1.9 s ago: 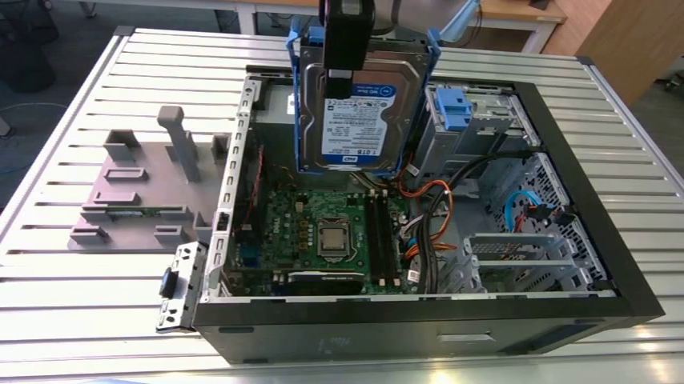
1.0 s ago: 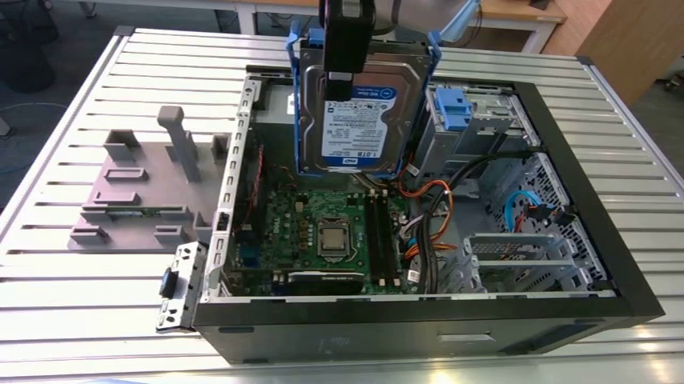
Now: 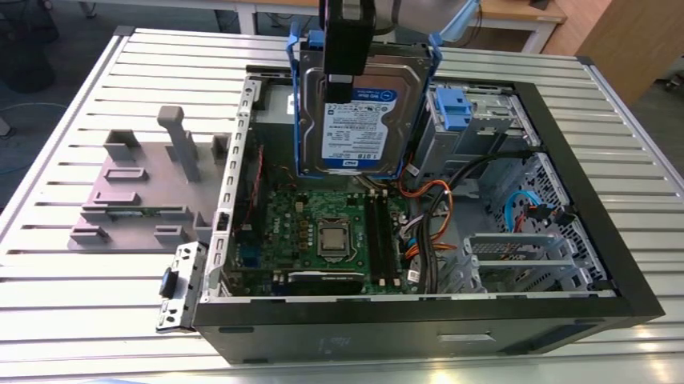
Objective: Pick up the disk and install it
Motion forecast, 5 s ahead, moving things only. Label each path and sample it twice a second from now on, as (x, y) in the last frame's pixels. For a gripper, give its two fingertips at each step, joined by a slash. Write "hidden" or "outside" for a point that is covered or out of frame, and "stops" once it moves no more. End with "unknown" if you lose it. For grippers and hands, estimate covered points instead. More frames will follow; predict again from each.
hard disk in blue caddy: (359, 111) (359, 112) (360, 112) (362, 112) (364, 112) (368, 112) (372, 112) (376, 112) (380, 112) (384, 113) (388, 113)
gripper: (338, 81)/(338, 100) (338, 82)/(338, 102) (338, 83)/(338, 103) (340, 83)/(340, 103) (343, 83)/(343, 103) (346, 83)/(347, 103) (349, 84)/(350, 103) (353, 84)/(355, 103) (359, 84)/(360, 103) (363, 84)/(364, 104) (366, 84)/(367, 104)

